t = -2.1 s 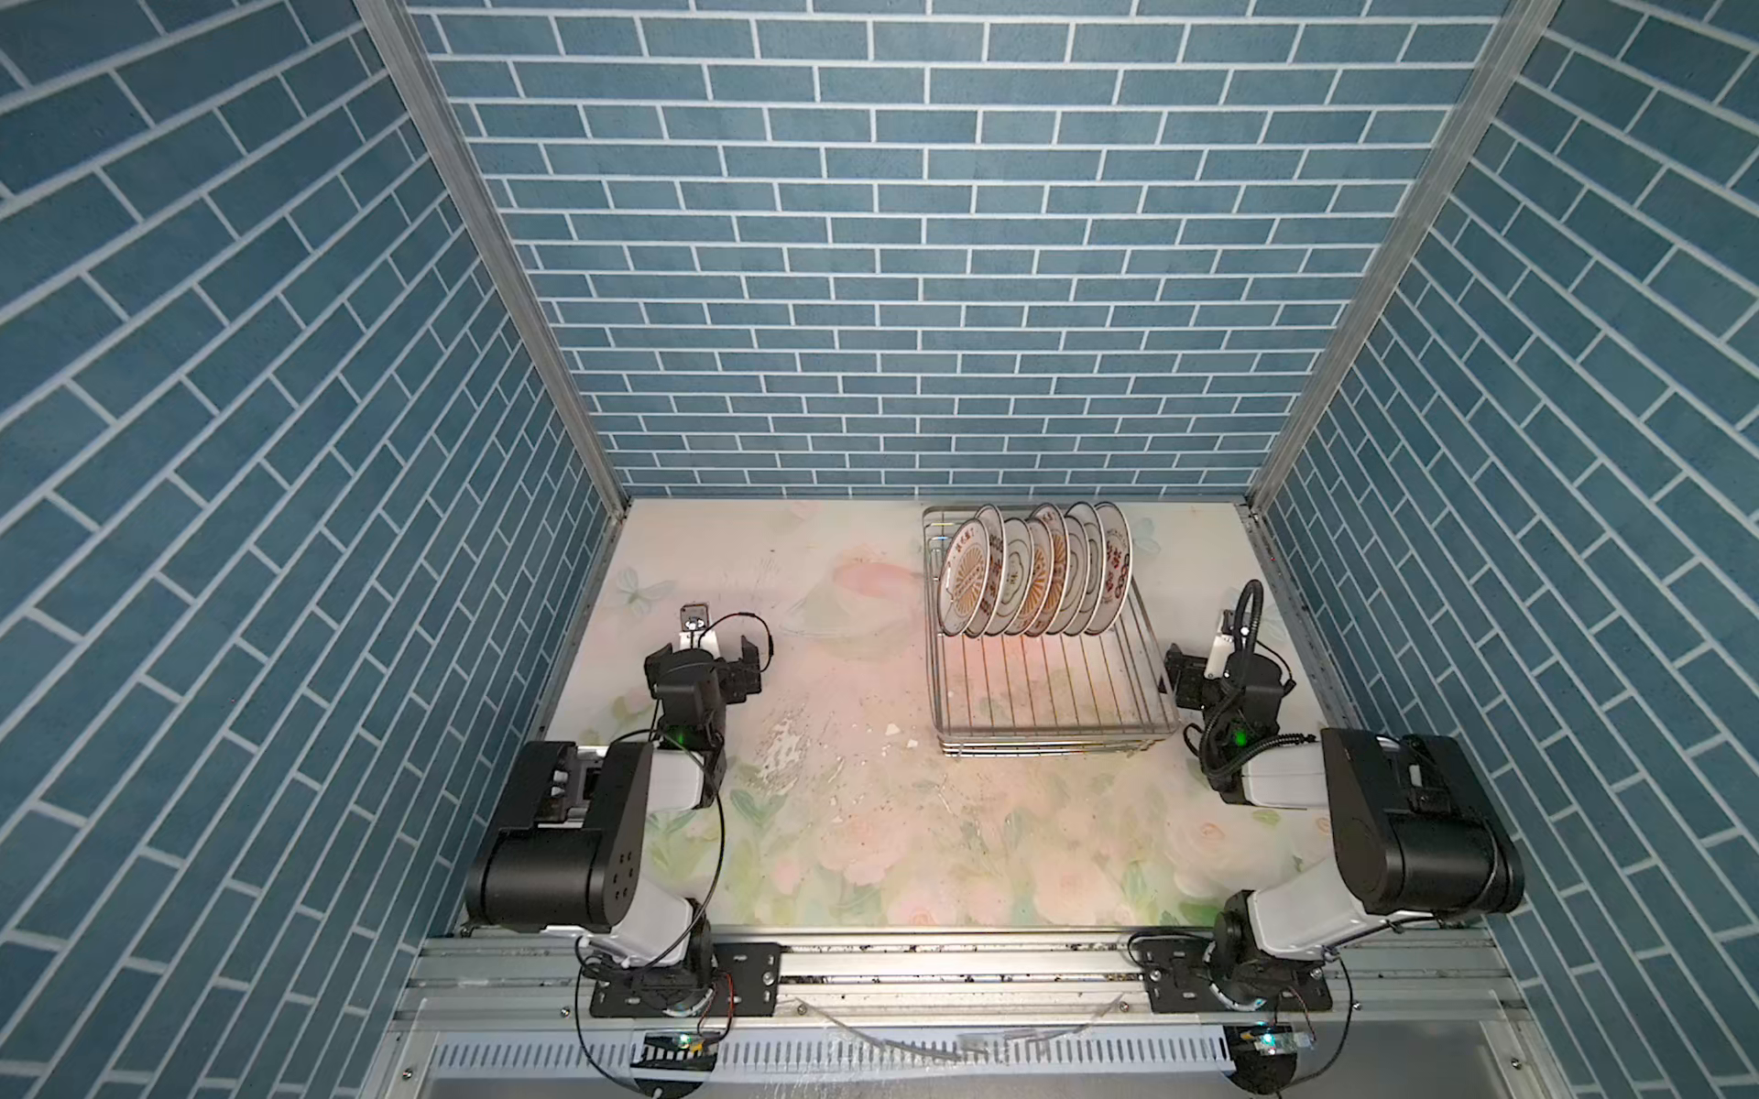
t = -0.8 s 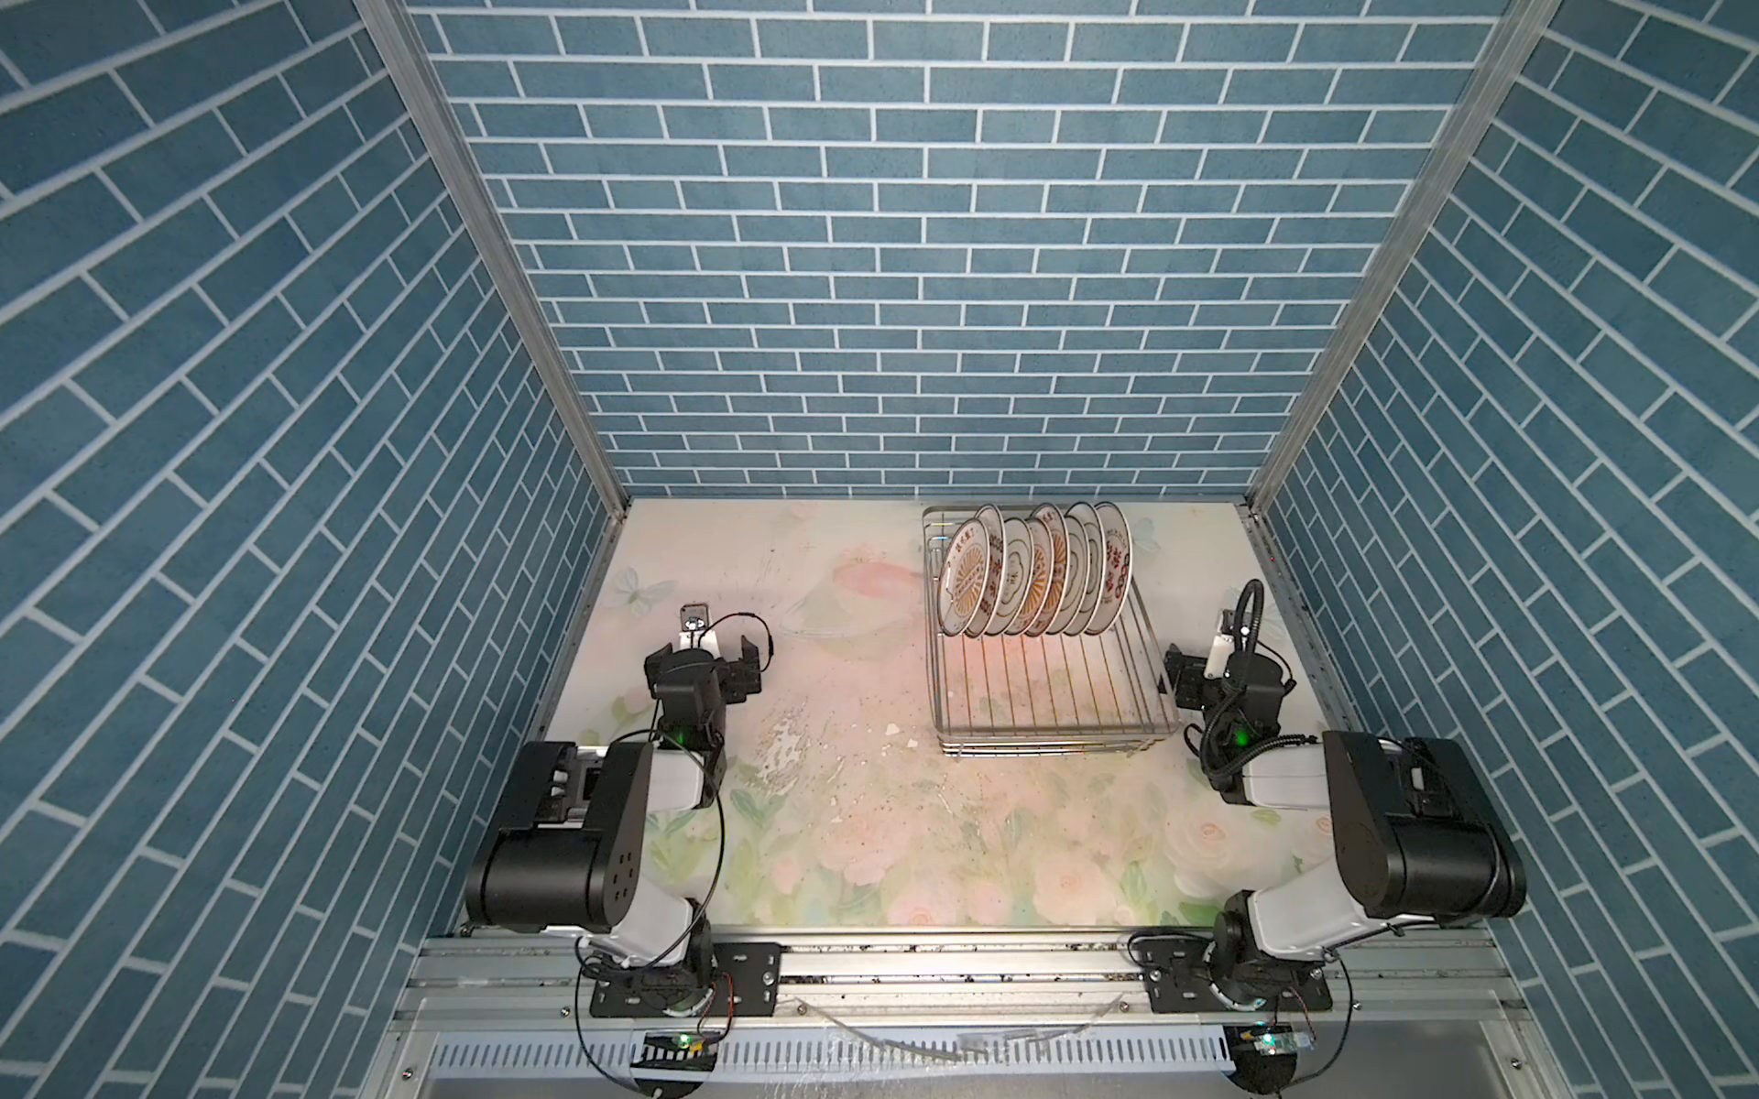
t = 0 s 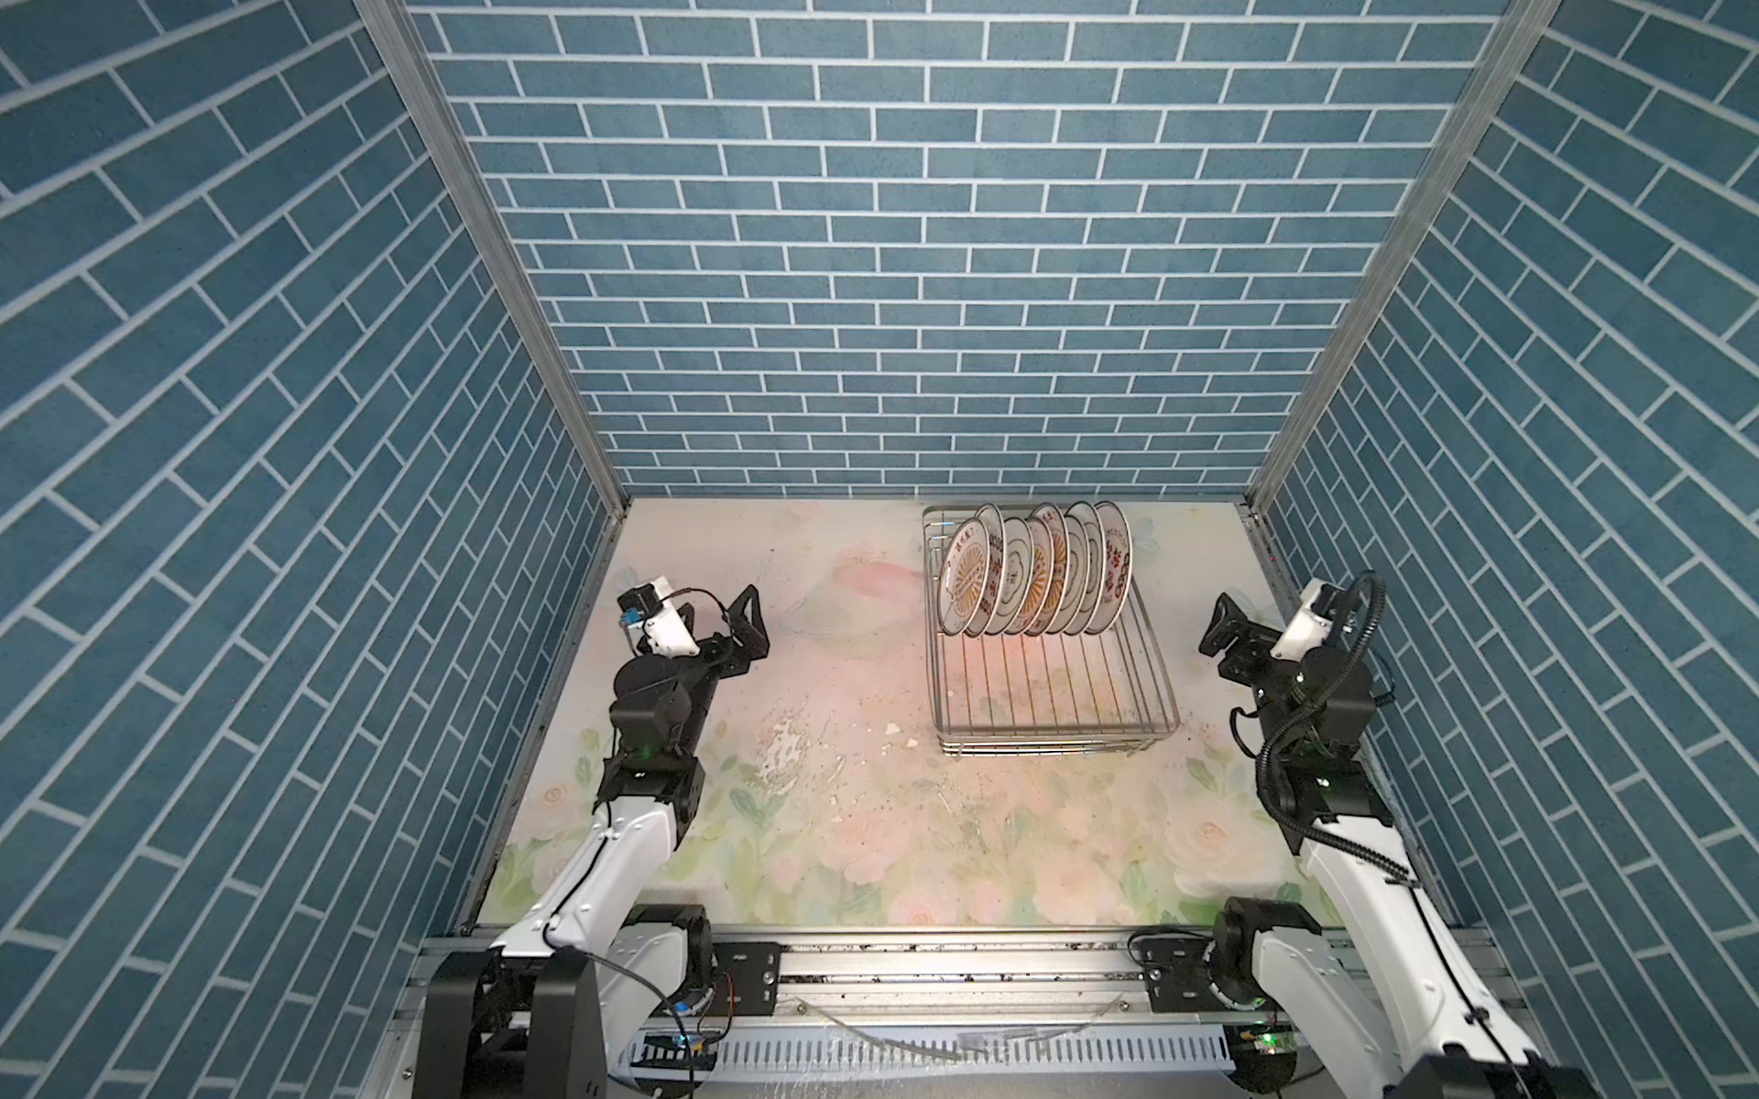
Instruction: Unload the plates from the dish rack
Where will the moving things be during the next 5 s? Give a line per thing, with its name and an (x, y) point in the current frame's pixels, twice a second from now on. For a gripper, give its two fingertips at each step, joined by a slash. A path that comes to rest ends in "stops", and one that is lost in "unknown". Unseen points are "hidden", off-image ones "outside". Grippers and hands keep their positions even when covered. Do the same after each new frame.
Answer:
white plate with red characters: (1108, 569) (1108, 569) (1108, 569) (1108, 569) (1108, 569) (1108, 569) (1108, 569) (1108, 569) (1111, 560) (1128, 544) (1156, 530)
robot's left gripper: (695, 605)/(755, 590) (751, 631)/(781, 612) (856, 630)/(904, 643) (894, 636)/(947, 653) (907, 634)/(961, 646) stops
robot's right gripper: (1226, 599)/(1297, 627) (1207, 610)/(1261, 637) (1142, 580)/(1202, 600) (1130, 560)/(1175, 569) (1124, 557)/(1146, 559) (1118, 548)/(1131, 548) (1128, 548)/(1134, 548) (1125, 547)/(1131, 546) (1128, 543)/(1134, 543) (1159, 520)/(1166, 520) (1192, 515)/(1200, 515)

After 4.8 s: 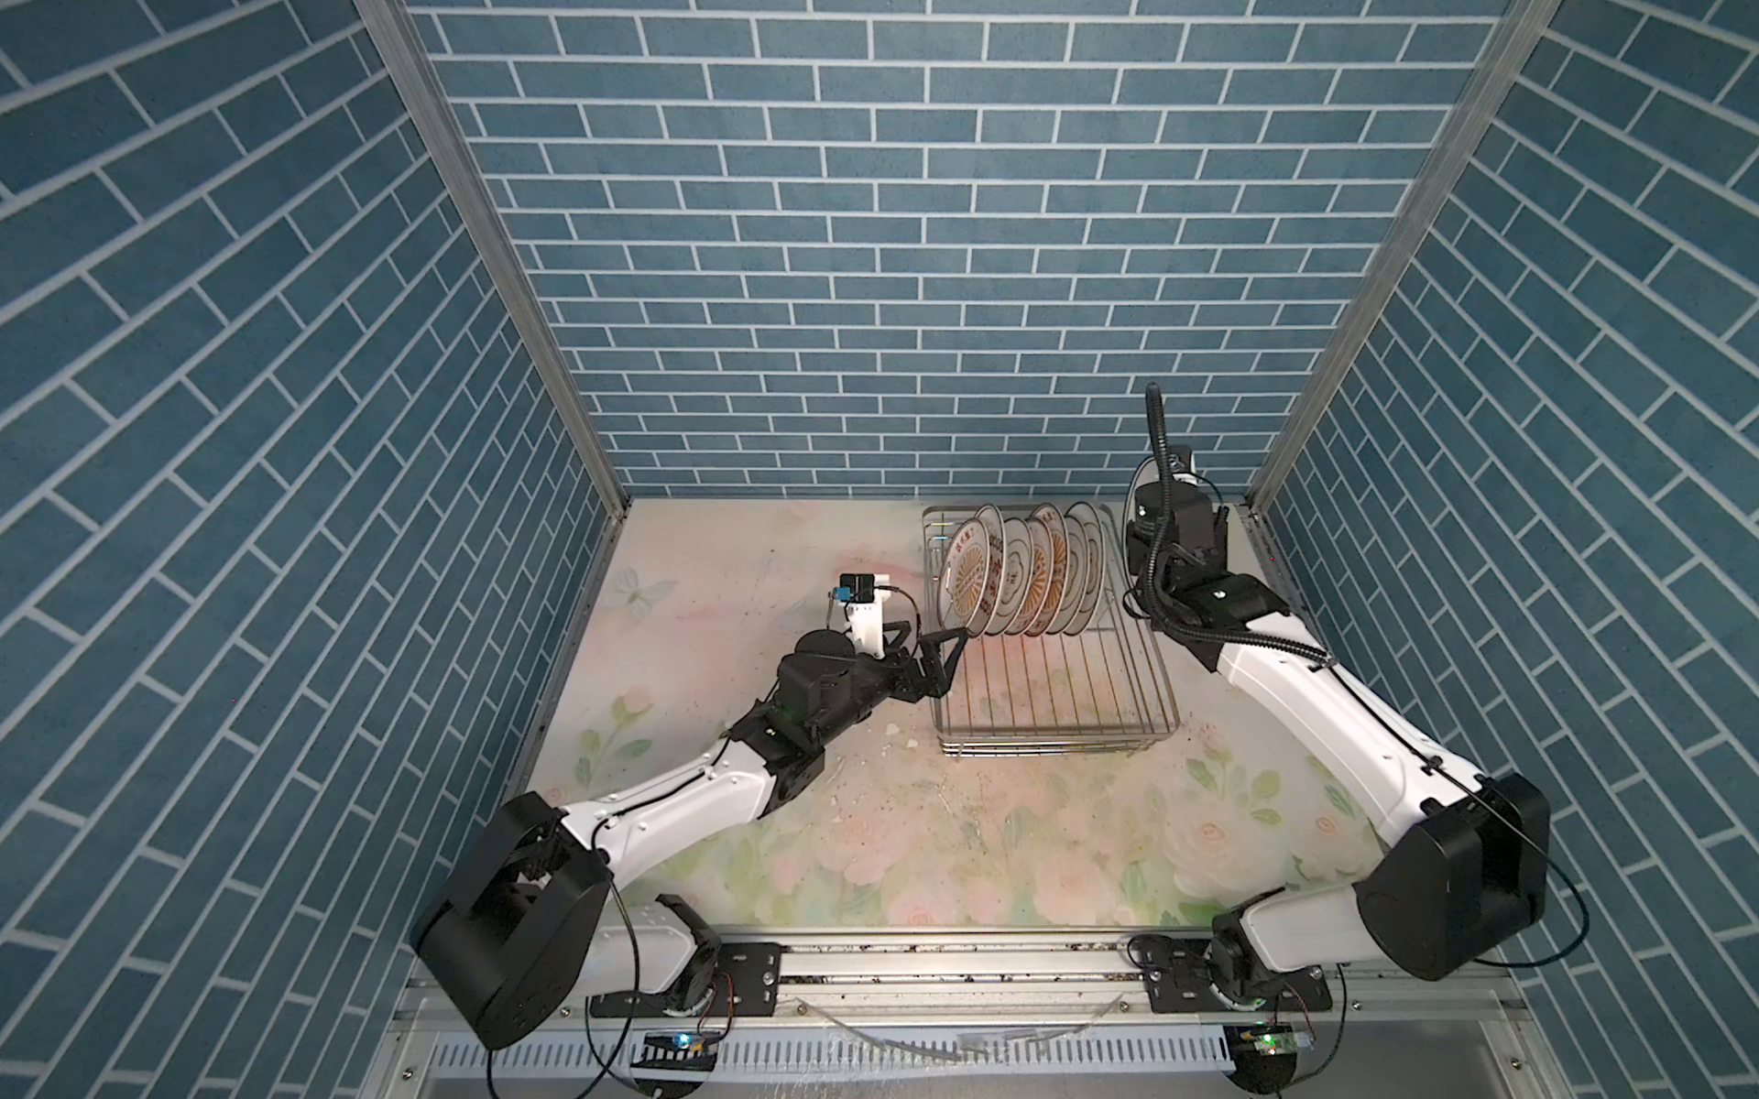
white plate with red characters: (1146, 533) (1176, 525) (1110, 535) (1063, 544) (1045, 556) (1037, 574) (1024, 584) (1024, 587) (1027, 589) (1028, 593) (976, 576)
robot's left gripper: (912, 625)/(966, 633) (904, 624)/(958, 633) (903, 626)/(955, 641) (913, 622)/(956, 642) (925, 618)/(964, 634) (938, 612)/(966, 620) (951, 613)/(965, 616) (960, 608)/(964, 609) (960, 608)/(964, 608) (963, 613)/(966, 614) (925, 605)/(929, 605)
robot's right gripper: (1181, 516)/(1188, 516) (1217, 522)/(1225, 522) (1160, 534)/(1167, 534) (1116, 534)/(1119, 534) (1105, 544)/(1108, 543) (1092, 562)/(1095, 562) (1081, 569)/(1084, 567) (1081, 568)/(1084, 567) (1080, 568)/(1083, 567) (1056, 581)/(1092, 565) (1061, 574)/(1101, 560)

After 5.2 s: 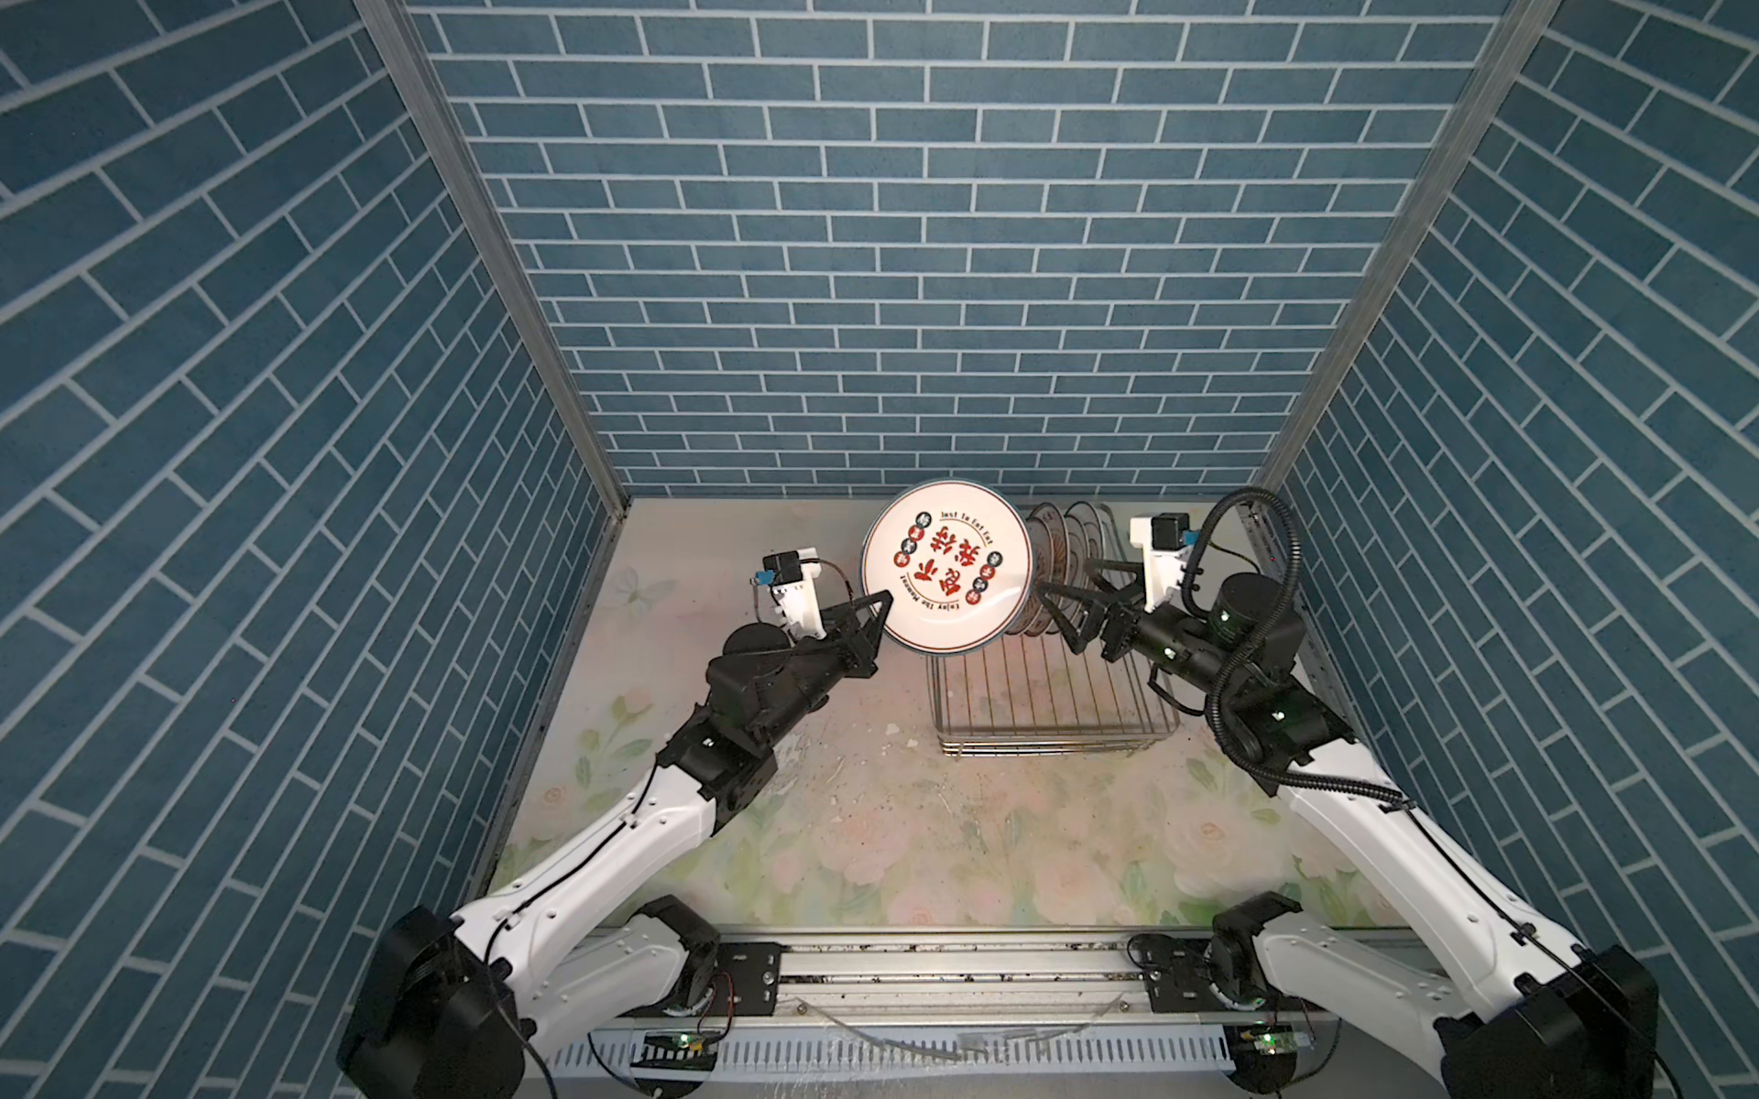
white plate with red characters: (948, 566) (827, 552) (767, 569) (745, 587) (729, 603) stops
robot's left gripper: (884, 595)/(888, 595) (779, 595)/(783, 592) (730, 613)/(733, 610) (711, 631)/(714, 627) (704, 645)/(706, 641) (712, 648)/(714, 644) (715, 646)/(717, 639) (712, 645)/(717, 630) (712, 656)/(720, 633) (695, 660)/(719, 607) (677, 642)/(710, 592)
robot's right gripper: (1039, 586)/(1084, 565) (969, 606)/(1020, 565) (887, 607)/(938, 565) (826, 607)/(876, 569) (802, 611)/(851, 579) (792, 626)/(841, 598) (781, 630)/(829, 601) (783, 632)/(831, 604) (783, 633)/(831, 604) (791, 642)/(839, 613) (802, 621)/(854, 585)

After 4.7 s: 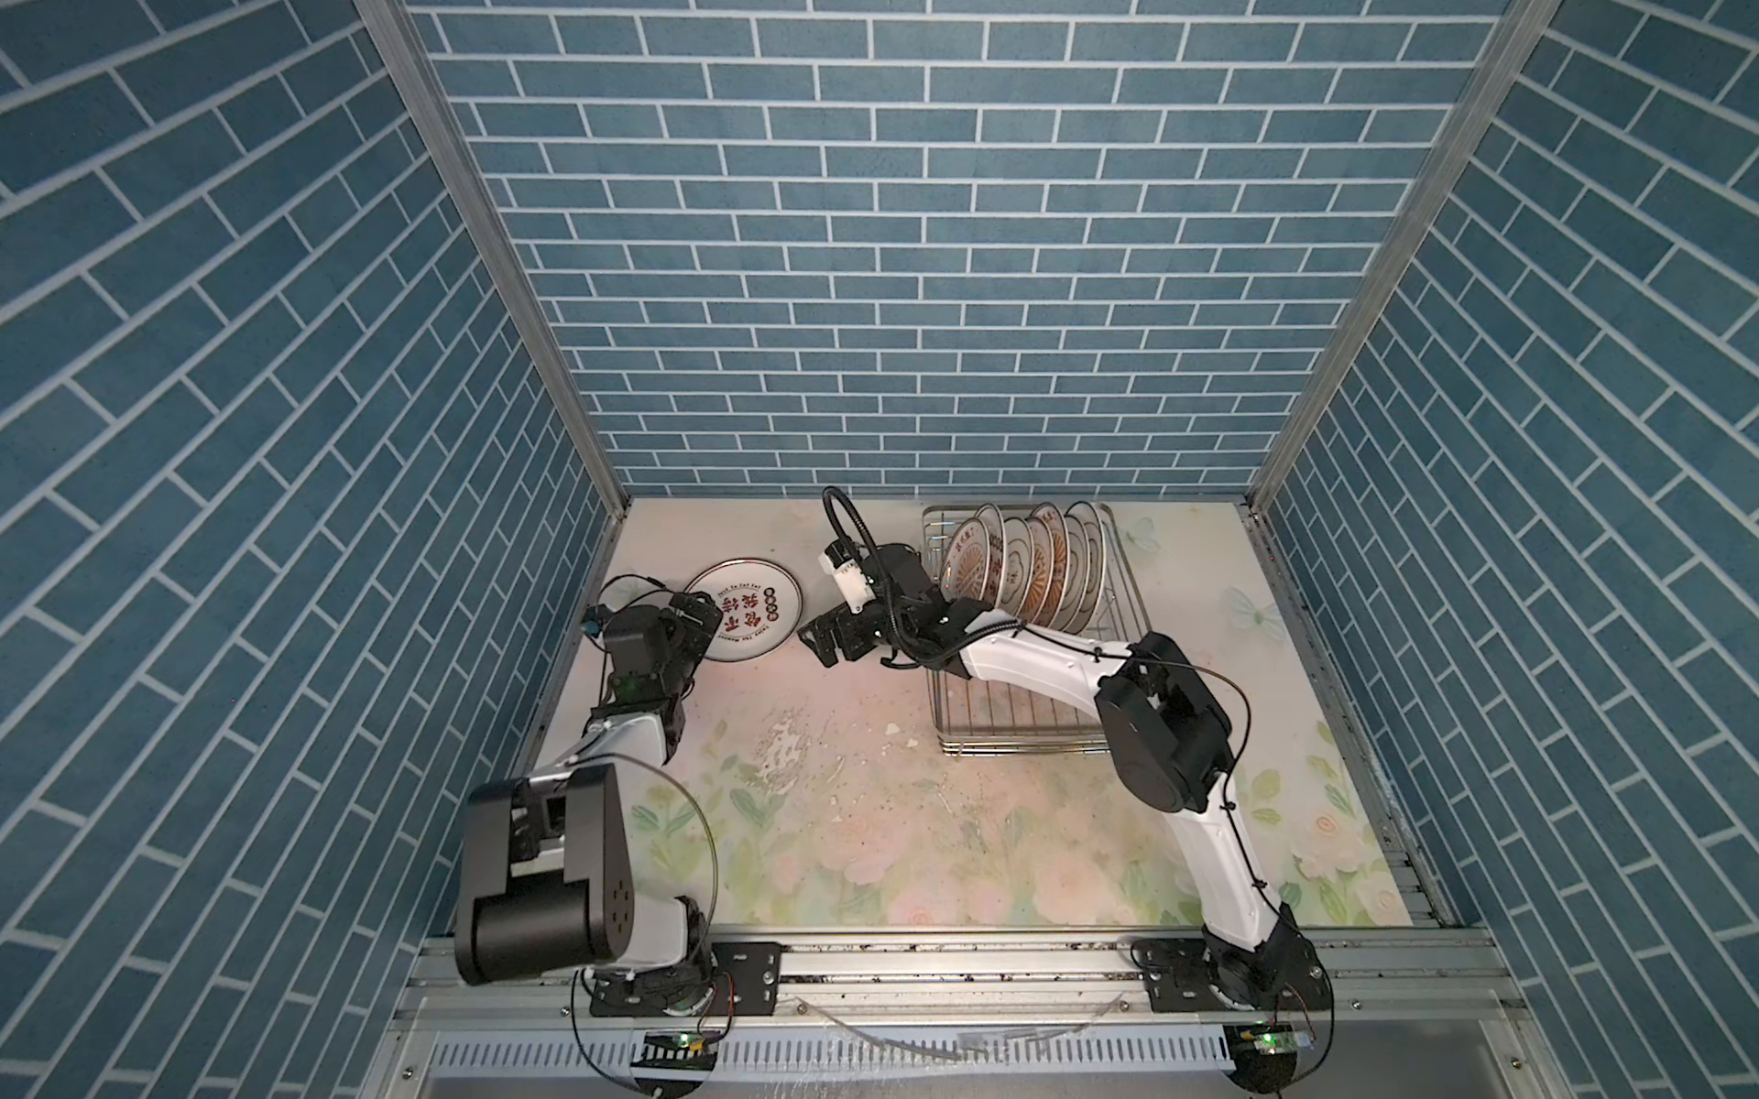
robot's left gripper: (679, 649)/(705, 595) (698, 628)/(739, 590) (790, 621)/(831, 614) (840, 634)/(882, 649) (852, 645)/(897, 666) (854, 631)/(905, 641) (860, 633)/(912, 639) (857, 631)/(910, 637) (854, 631)/(907, 637) (850, 635)/(904, 640) (841, 642)/(897, 644)
robot's right gripper: (798, 636)/(848, 605) (829, 625)/(884, 587) (902, 643)/(960, 600) (982, 615)/(1042, 584) (993, 608)/(1055, 586) (1003, 566)/(1056, 558) (989, 549)/(1017, 544) (992, 542)/(1006, 539) (996, 538)/(1009, 536) stops

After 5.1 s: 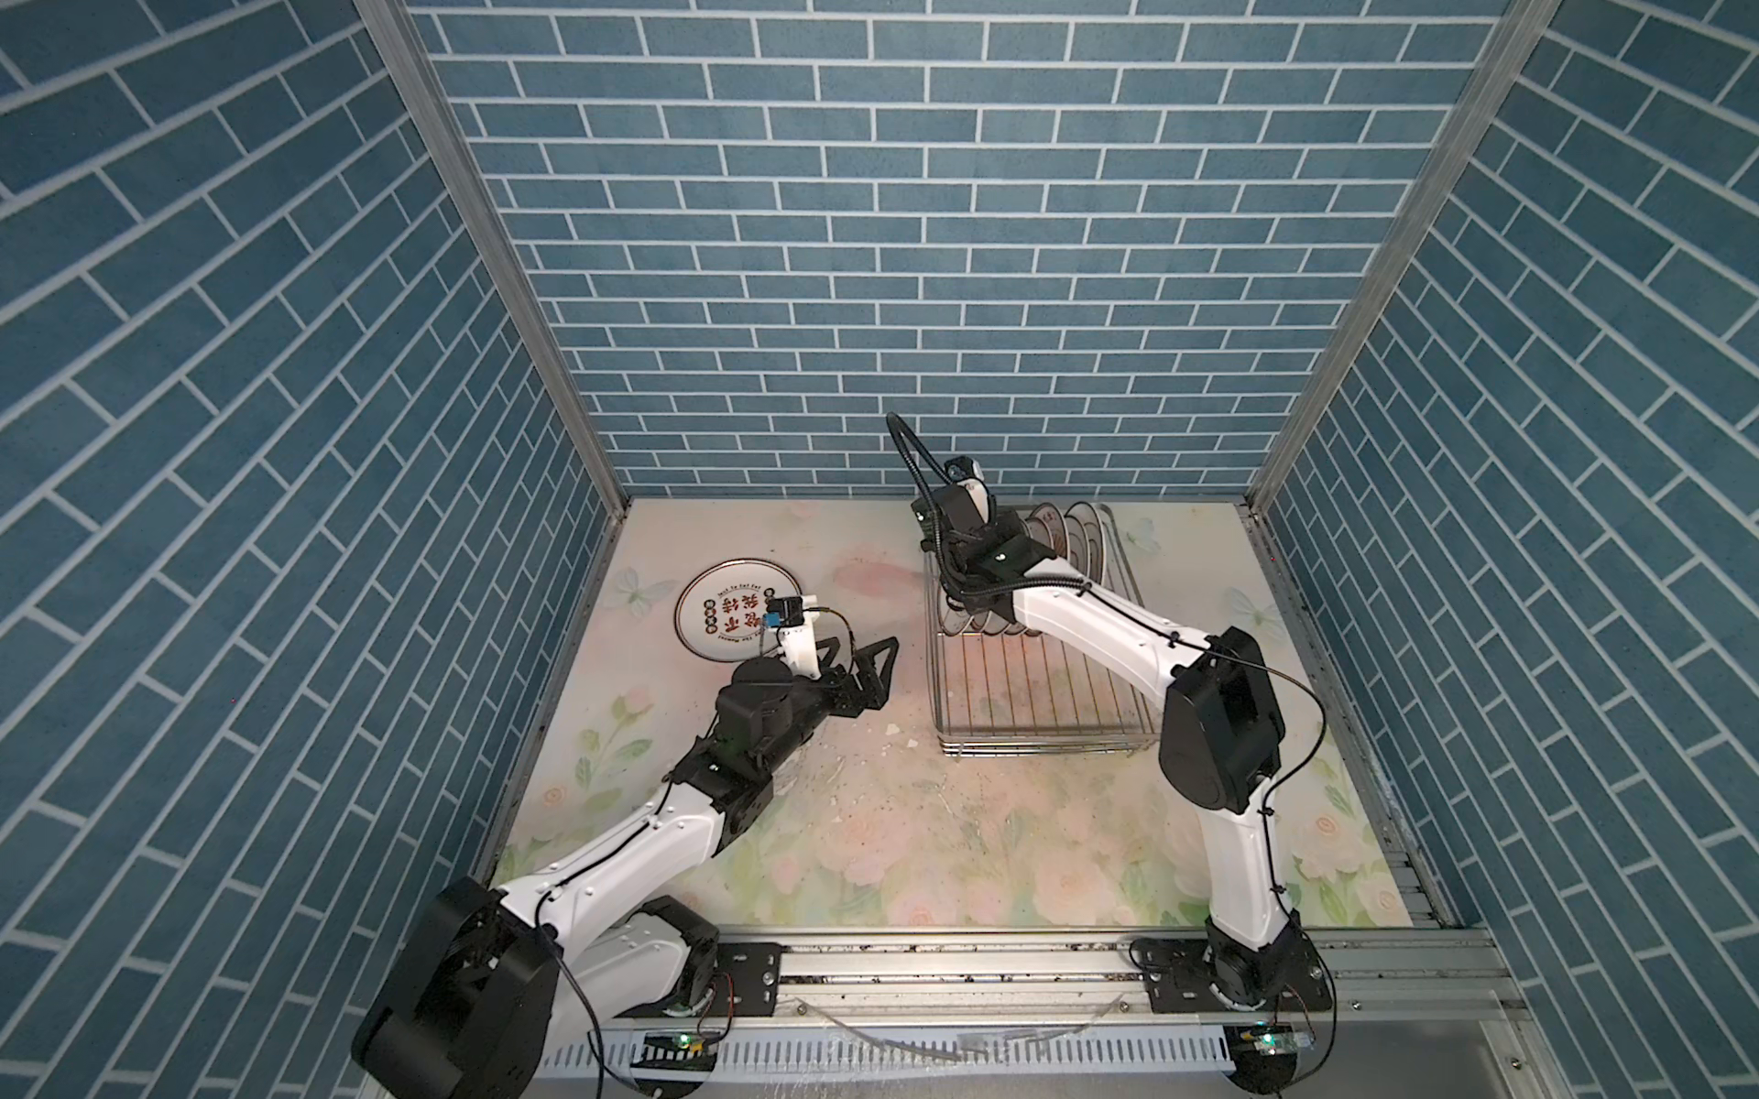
white plate with red characters: (981, 560) (991, 550) (1015, 538) (1037, 553) (1013, 604) (995, 625) (991, 629) (997, 628) (1001, 635) (972, 624) (872, 577)
robot's left gripper: (840, 641)/(896, 643) (840, 640)/(895, 640) (846, 642)/(897, 643) (835, 637)/(883, 642) (865, 638)/(906, 654) (899, 642)/(924, 654) (926, 645)/(929, 647) (937, 637)/(940, 638) (942, 648)/(945, 648) (920, 639)/(924, 639) (817, 612)/(820, 610)
robot's right gripper: (998, 519)/(1003, 518) (999, 496)/(1004, 494) (1032, 487)/(1038, 485) (1084, 516)/(1092, 514) (1069, 560)/(1075, 558) (1051, 570)/(1055, 567) (1046, 580)/(1050, 578) (1052, 576)/(1056, 573) (1022, 595)/(1063, 560) (1027, 604)/(1067, 565) (965, 663)/(999, 602)

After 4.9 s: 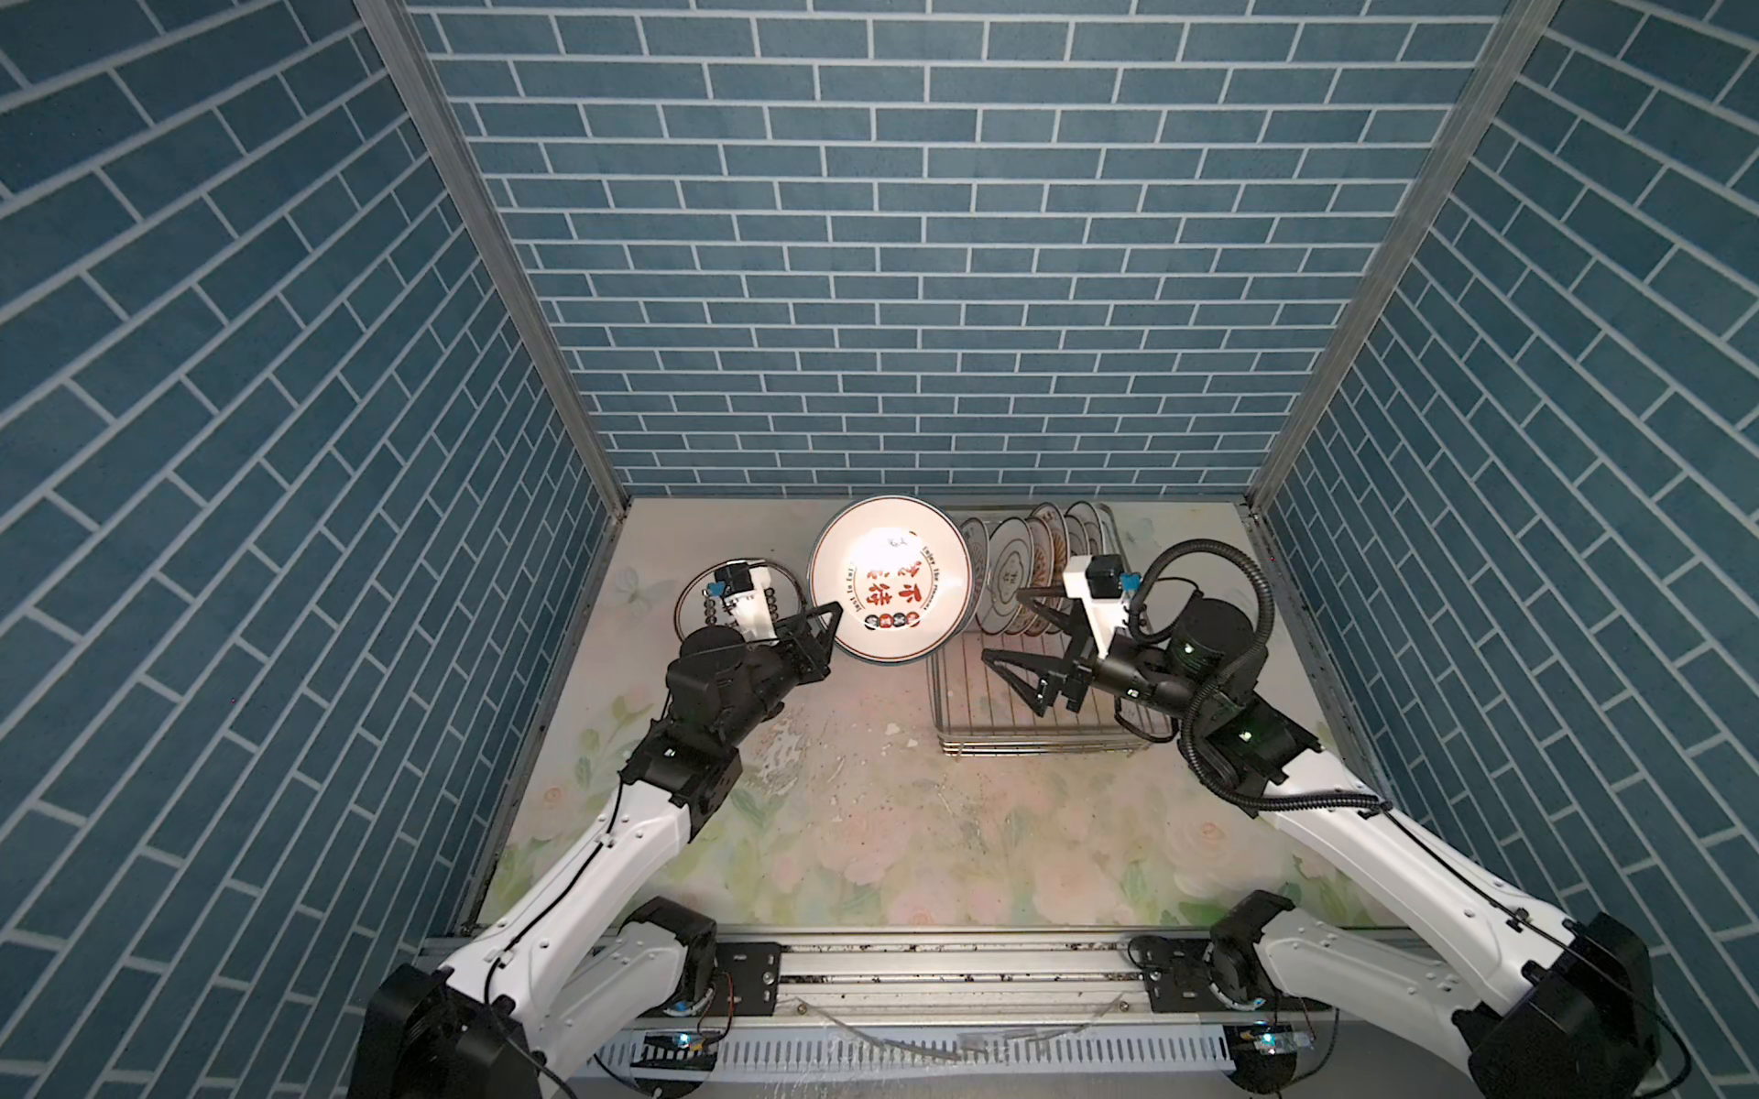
white plate with red characters: (890, 580) (799, 570) (752, 585) (735, 597) (725, 607) (725, 610) stops
robot's left gripper: (836, 608)/(839, 607) (754, 609)/(757, 606) (717, 628)/(720, 624) (703, 639)/(705, 635) (700, 646)/(701, 642) (698, 651)/(700, 647) (703, 651)/(704, 647) (706, 647)/(708, 643) (711, 653)/(713, 644) (703, 656)/(709, 631) (690, 664)/(704, 629)
robot's right gripper: (984, 653)/(1016, 596) (919, 667)/(957, 608) (878, 633)/(919, 582) (841, 621)/(882, 576) (818, 612)/(861, 573) (806, 608)/(849, 571) (799, 611)/(843, 578) stops

